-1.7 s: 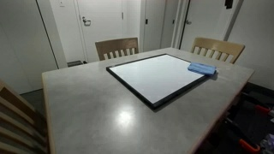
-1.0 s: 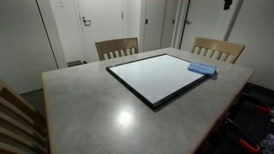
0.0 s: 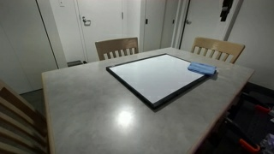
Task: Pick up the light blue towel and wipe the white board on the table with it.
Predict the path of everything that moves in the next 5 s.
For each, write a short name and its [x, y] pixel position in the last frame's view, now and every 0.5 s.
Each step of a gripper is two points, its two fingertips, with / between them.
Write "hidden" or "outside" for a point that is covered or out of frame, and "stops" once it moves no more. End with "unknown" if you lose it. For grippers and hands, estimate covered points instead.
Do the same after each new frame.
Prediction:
gripper: [223, 21]/[223, 18] [222, 27]/[220, 24] [216, 41]/[216, 38] [212, 47]/[213, 45] [207, 48]/[207, 46] [205, 54]/[205, 52] [203, 61]/[203, 58] [203, 63]/[204, 60] [205, 66]/[206, 62] stops

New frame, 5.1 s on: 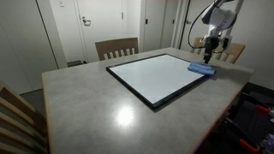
light blue towel: [202, 69] [201, 69] [200, 69] [199, 67] [199, 62] [201, 56] [200, 54] [198, 57] [201, 60] [202, 63] [200, 65]
gripper: [206, 66]/[206, 61] [205, 68]/[205, 64] [204, 67]/[204, 67] [203, 64]/[203, 64] [203, 55]/[203, 55] [206, 48]/[206, 48] [204, 45]/[204, 45] [200, 52]/[200, 52] [203, 56]/[203, 56] [205, 60]/[205, 60] [198, 65]/[198, 65]

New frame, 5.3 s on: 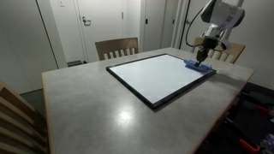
light blue towel: [198, 66] [197, 68] [195, 69] [192, 70] [189, 72] [186, 72] [183, 73] [179, 74] [175, 76] [171, 78] [167, 81]
gripper: [197, 67]/[197, 67] [197, 70]/[197, 70] [193, 71]/[193, 71] [191, 74]/[190, 73] [188, 74]/[187, 74] [185, 75]/[185, 75] [182, 75]/[181, 74] [177, 77]/[177, 77] [173, 80]/[173, 80] [170, 82]/[170, 82] [165, 85]/[165, 85]

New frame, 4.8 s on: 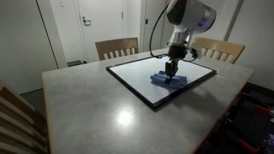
light blue towel: [169, 80] [164, 83] [155, 84] [151, 84] [147, 84] [139, 74] [129, 59] [123, 56] [119, 61] [122, 68] [125, 73]
gripper: [168, 84]/[167, 84] [160, 87]/[160, 87] [150, 89]/[149, 89] [142, 94]/[142, 94] [139, 91]/[139, 91] [133, 69]/[133, 69] [129, 43]/[128, 43] [126, 46]/[126, 46] [121, 50]/[120, 50] [125, 58]/[124, 58] [130, 63]/[130, 62]

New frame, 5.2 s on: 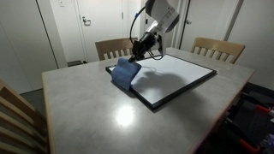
light blue towel: [125, 74] [128, 74] [134, 75] [138, 73] [143, 72] [149, 71] [158, 69] [165, 68] [168, 67] [171, 66] [174, 65]
gripper: [131, 64]/[131, 63] [135, 65]/[135, 64] [143, 68]/[142, 68] [146, 69]/[146, 69] [150, 68]/[150, 68] [157, 68]/[157, 68] [167, 67]/[167, 67] [172, 67]/[172, 67] [175, 66]/[175, 66] [178, 65]/[178, 65] [181, 65]/[180, 65]

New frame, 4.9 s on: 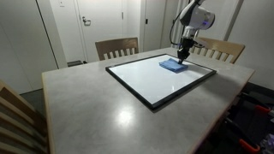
light blue towel: [173, 65] [177, 65] [179, 64] [181, 63] [183, 61] [186, 58] [188, 52] [186, 49] [180, 52] [176, 53] [174, 53]
gripper: [180, 65]/[180, 65] [183, 64]/[183, 64] [187, 64]/[187, 64] [188, 62]/[188, 62] [189, 60]/[189, 60] [191, 55]/[191, 55] [193, 46]/[193, 46] [191, 39]/[191, 39] [185, 43]/[185, 43] [177, 51]/[177, 51] [172, 52]/[172, 52]

